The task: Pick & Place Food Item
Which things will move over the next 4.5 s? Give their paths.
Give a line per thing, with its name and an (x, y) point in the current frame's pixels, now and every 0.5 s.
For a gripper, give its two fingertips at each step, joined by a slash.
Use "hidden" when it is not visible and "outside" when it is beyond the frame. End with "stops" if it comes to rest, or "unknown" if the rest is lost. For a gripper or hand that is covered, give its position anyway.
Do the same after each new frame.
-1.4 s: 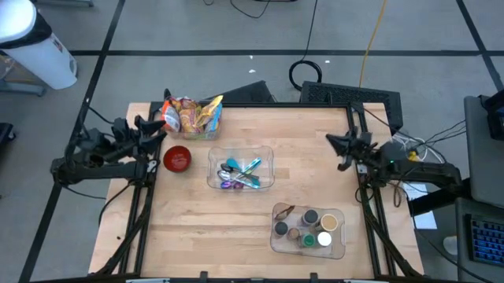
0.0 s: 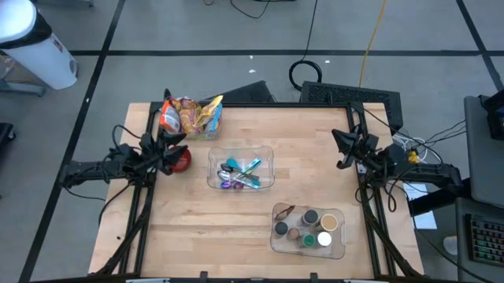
robot's right gripper: (327, 134)/(327, 134) (327, 134)/(327, 134) (327, 135)/(327, 135) (327, 135)/(327, 135) (327, 135)/(327, 135) (319, 142)/(319, 142) stops

